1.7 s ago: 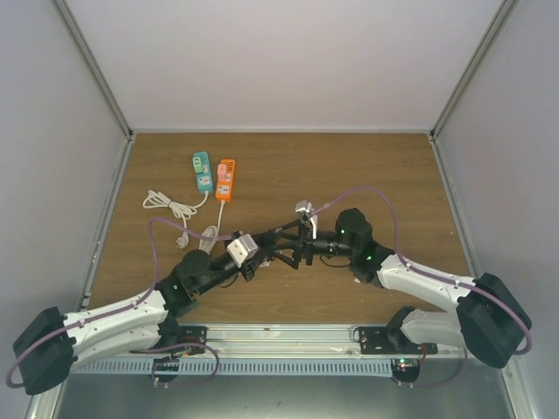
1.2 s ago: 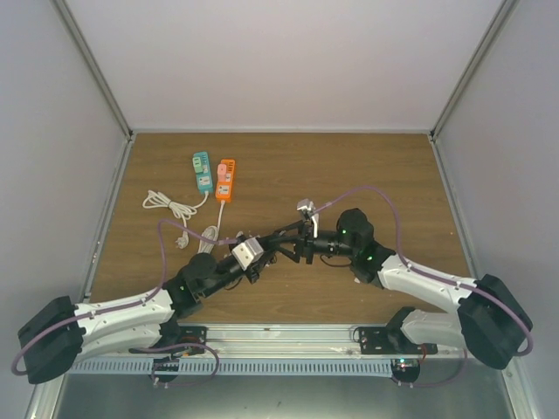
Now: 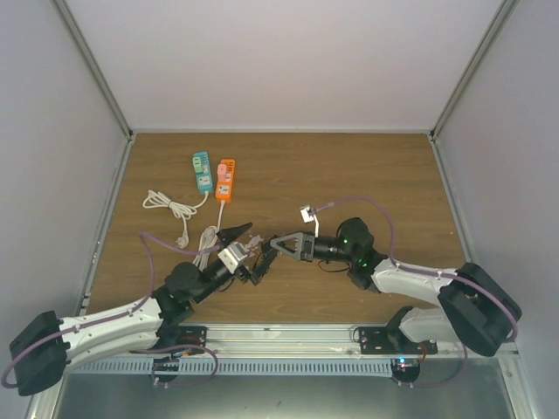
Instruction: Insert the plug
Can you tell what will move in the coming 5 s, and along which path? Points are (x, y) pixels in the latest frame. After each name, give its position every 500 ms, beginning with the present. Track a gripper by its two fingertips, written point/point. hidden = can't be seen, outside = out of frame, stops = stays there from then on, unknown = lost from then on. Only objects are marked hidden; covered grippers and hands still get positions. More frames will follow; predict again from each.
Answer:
black plug adapter: (269, 247) (267, 242) (266, 240) (264, 239) (262, 239) (261, 241) (260, 241) (260, 239) (259, 236) (257, 216) (246, 183)
robot's left gripper: (252, 224)/(276, 254) (255, 227)/(277, 261) (258, 228)/(274, 253) (263, 232)/(276, 251) (259, 230)/(270, 247) (261, 230)/(272, 246) (258, 228)/(271, 244) (257, 225)/(269, 241) (261, 232)/(266, 239) (253, 226)/(260, 233) (240, 161)/(248, 164)
robot's right gripper: (271, 243)/(273, 242) (270, 237)/(267, 239) (270, 236)/(266, 237) (268, 234)/(264, 236) (267, 235)/(263, 237) (264, 238)/(259, 241) (263, 236)/(259, 239) (263, 235)/(259, 237) (263, 234)/(259, 236) (281, 211)/(283, 209) (290, 184)/(313, 186)

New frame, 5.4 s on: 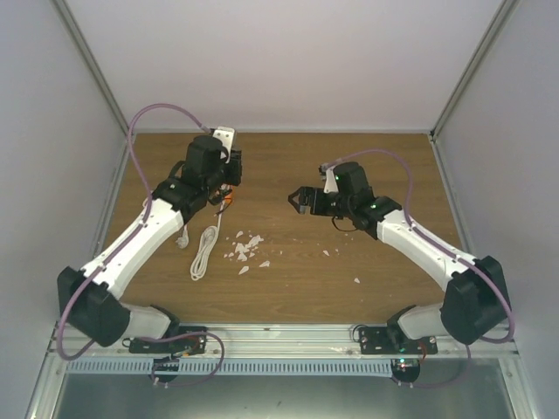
black plug adapter: (234, 163) (223, 160) (210, 162) hidden hidden hidden hidden hidden hidden hidden hidden
robot's left gripper: (231, 155)/(239, 156) (228, 140)/(237, 140) (196, 155)/(205, 154) (213, 200)/(220, 200) (222, 173)/(229, 175) (216, 173)/(223, 175) (216, 177)/(223, 178) (215, 181)/(221, 183) stops
robot's right gripper: (289, 198)/(314, 201) (300, 206)/(327, 211) (305, 205)/(332, 211) (301, 215)/(329, 221) (296, 218)/(322, 223) (294, 218)/(321, 223) (293, 219)/(319, 224) (292, 219)/(318, 224) (290, 218)/(315, 223) stops

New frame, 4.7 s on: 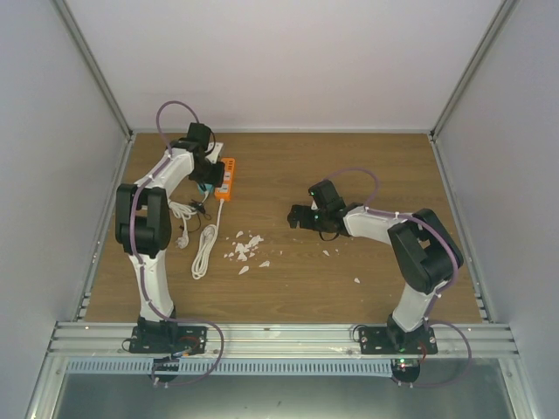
robot's left gripper: (214, 180)/(221, 181) (213, 182)/(219, 182) (211, 185)/(217, 185) (210, 186)/(217, 187) (210, 184)/(217, 184) (212, 180)/(219, 181) (217, 182)/(223, 183) (214, 185)/(221, 186) (214, 187)/(221, 187) (215, 187)/(222, 188) (206, 186)/(232, 191)

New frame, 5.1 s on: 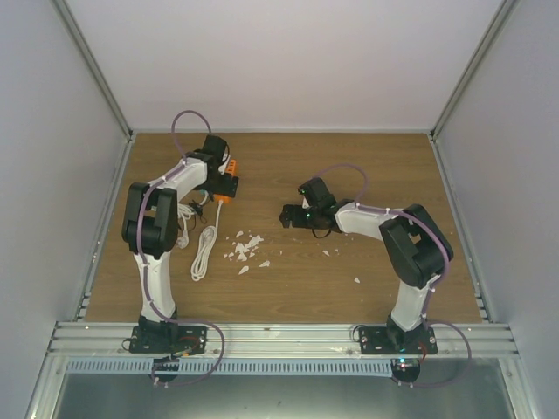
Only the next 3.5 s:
robot's left gripper: (205, 186)/(232, 192) (207, 163)/(221, 166) (218, 168)/(218, 168) (219, 174)/(219, 174) (199, 120)/(233, 123) (235, 164)/(264, 172) (237, 182)/(263, 197) (239, 181)/(264, 196)

